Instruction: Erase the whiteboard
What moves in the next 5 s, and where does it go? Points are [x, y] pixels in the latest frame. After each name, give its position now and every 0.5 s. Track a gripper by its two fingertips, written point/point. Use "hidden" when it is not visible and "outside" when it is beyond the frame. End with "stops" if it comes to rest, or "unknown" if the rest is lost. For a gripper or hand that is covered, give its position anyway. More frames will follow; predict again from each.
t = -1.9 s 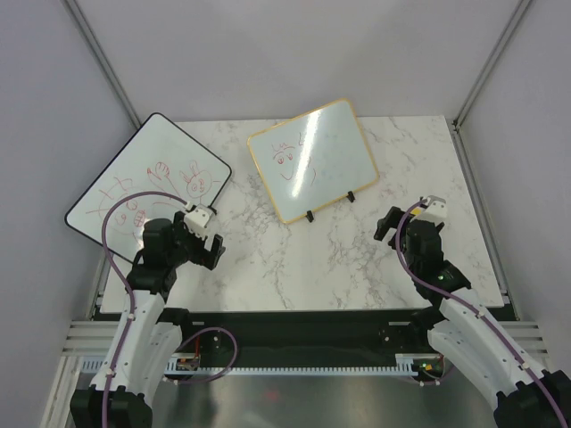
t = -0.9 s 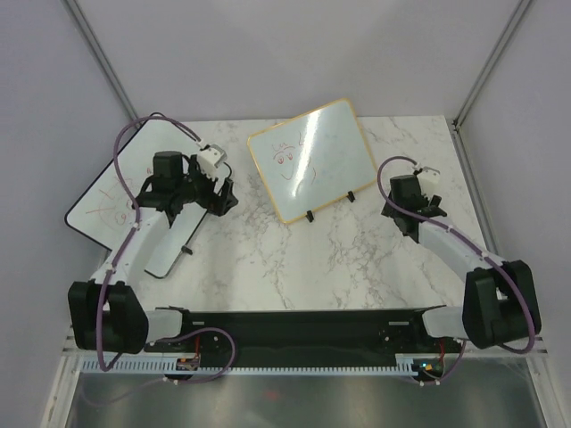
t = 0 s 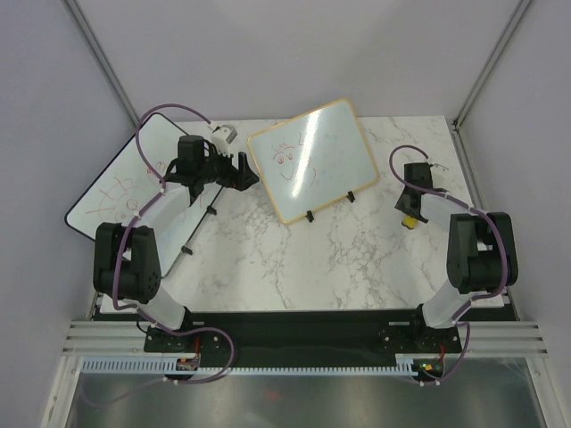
small yellow eraser: [411, 219] [411, 219] [411, 219] [411, 219] [411, 219] hidden hidden [355, 161] [327, 144] hidden hidden
robot's left gripper: [239, 171]/[259, 178] [239, 171]/[259, 178] [239, 170]/[259, 178] [239, 169]/[258, 177] [240, 170]/[259, 178] [240, 170]/[259, 178] [244, 173]/[259, 178] [257, 170]/[268, 175] [265, 170]/[266, 171] stops
robot's right gripper: [405, 208]/[421, 216] [404, 212]/[418, 219] [403, 215]/[418, 222] [404, 215]/[418, 221] [406, 215]/[417, 219] [405, 212]/[415, 215] [385, 192]/[395, 193] [349, 168]/[358, 166] [309, 144]/[318, 140] [267, 157]/[274, 151] [328, 128]/[337, 126]

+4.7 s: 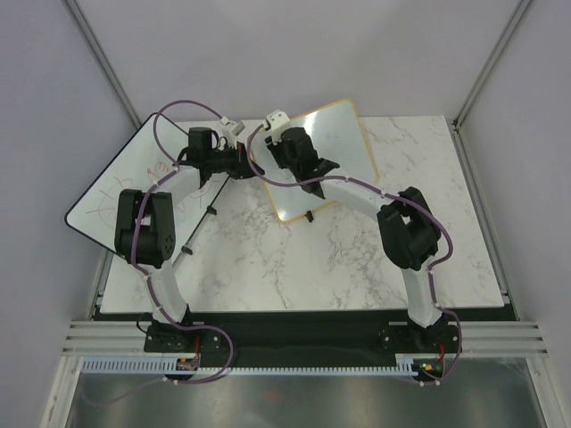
small yellow eraser: hidden hidden hidden hidden hidden hidden [302, 158] hidden [286, 185] hidden hidden
robot's right gripper: [277, 149]/[285, 144] [303, 138]/[312, 134] [288, 146]/[297, 142] [313, 141]/[322, 139] [285, 161]/[293, 157] [327, 151]/[337, 149] [279, 179]/[287, 175] [332, 155]/[341, 154] [272, 201]/[280, 197] [328, 175]/[337, 175] [288, 196]/[296, 192]

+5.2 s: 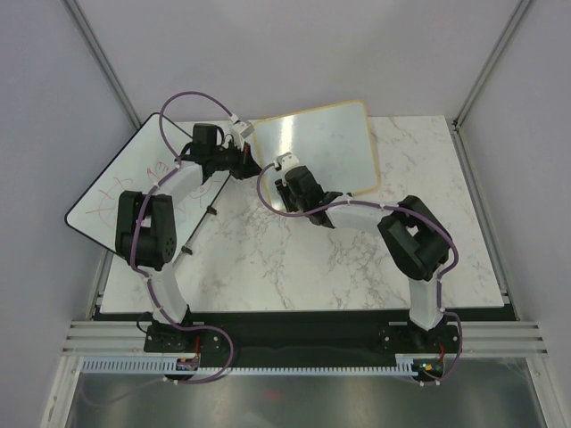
robot's left gripper: [263, 171]/[263, 171] [264, 172]/[264, 172] [257, 163]/[266, 170] [265, 162]/[273, 166] [273, 163]/[273, 163] [272, 164]/[272, 164] [272, 167]/[273, 167] stops
robot's right gripper: [285, 199]/[293, 194] [293, 183]/[301, 179] [296, 188]/[304, 185] [297, 189]/[305, 185] [299, 188]/[307, 185] [283, 186]/[291, 182] [339, 160]/[348, 159] [276, 190]/[283, 185] [356, 150]/[365, 151] [318, 160]/[327, 159] [350, 158]/[358, 159]

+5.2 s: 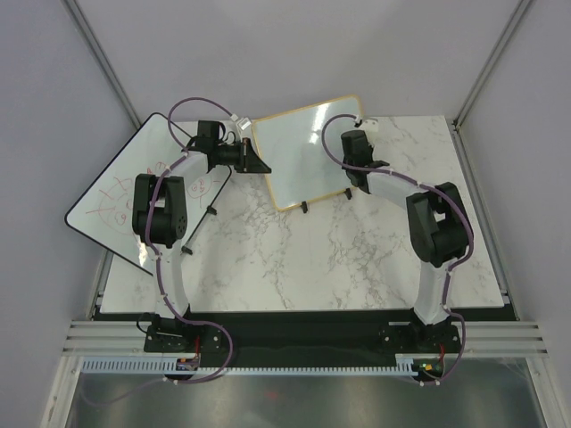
robot's right gripper: [349, 160]/[357, 161] [308, 170]/[316, 170] [340, 172]/[348, 173] [310, 176]/[318, 176] [337, 171]/[346, 172] [308, 157]/[316, 156] [344, 131]/[352, 132] [306, 124]/[315, 123] [349, 124]/[358, 125] [291, 125]/[300, 123] [351, 136]/[359, 137]

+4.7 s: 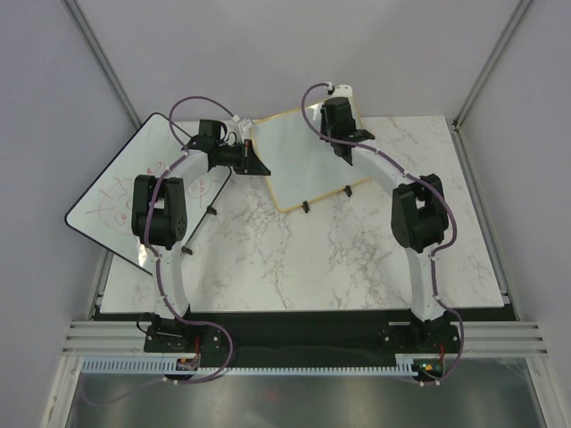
robot's right gripper: [326, 128]/[334, 128] [337, 129]/[345, 129] [309, 112]/[317, 111] [326, 120]/[334, 117] [320, 122]/[328, 118] [331, 126]/[339, 122] [314, 133]/[321, 128] [363, 141]/[370, 137] [377, 153]/[385, 152] [366, 136]/[375, 134] [299, 166]/[305, 161]

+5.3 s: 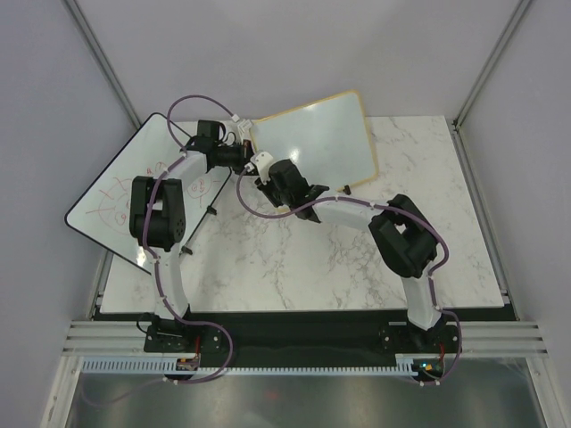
robot's right gripper: [268, 192]/[274, 186] [305, 163]/[313, 161] [287, 178]/[294, 176] [281, 174]/[289, 173] [289, 169]/[297, 168] [290, 173]/[298, 173] [291, 179]/[298, 179] [292, 168]/[300, 168] [285, 196]/[293, 195] [329, 170]/[336, 172] [359, 177]/[366, 180]

